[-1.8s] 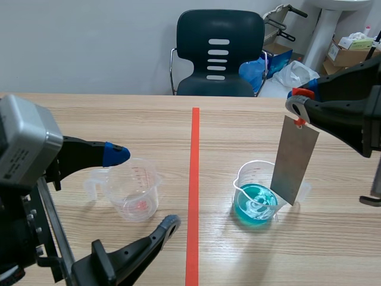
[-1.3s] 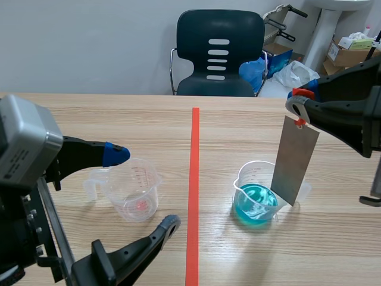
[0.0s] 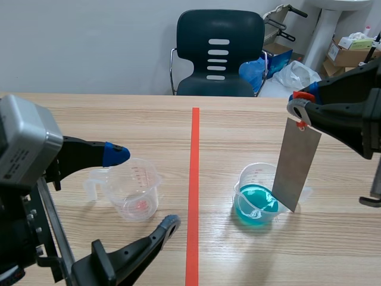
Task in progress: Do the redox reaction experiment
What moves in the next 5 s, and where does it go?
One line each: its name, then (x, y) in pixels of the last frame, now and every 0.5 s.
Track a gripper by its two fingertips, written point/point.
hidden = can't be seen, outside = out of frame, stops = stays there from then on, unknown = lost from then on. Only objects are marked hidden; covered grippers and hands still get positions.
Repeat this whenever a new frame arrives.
metal plate with red clip: (296, 159) (296, 161) (296, 159) (297, 145) (303, 123) (311, 99) (324, 92) (323, 89) (324, 94) (321, 100) (305, 110)
robot's right gripper: (294, 99)/(294, 98) (294, 100)/(295, 99) (294, 99)/(294, 98) (299, 81)/(300, 80) (308, 49)/(308, 48) (318, 11)/(319, 9) (337, 4)/(337, 3) outside outside (340, 16)/(341, 15) (320, 37)/(320, 36)

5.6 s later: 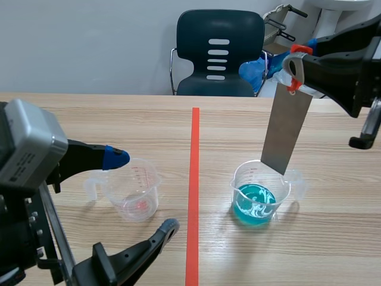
metal plate with red clip: (287, 122) (274, 136) (270, 153) (269, 167) (260, 172) (255, 174) stops
robot's right gripper: (291, 54)/(291, 53) (274, 78)/(275, 77) (271, 98)/(272, 97) (266, 121)/(266, 120) (250, 131)/(250, 130) (245, 136)/(246, 135) stops

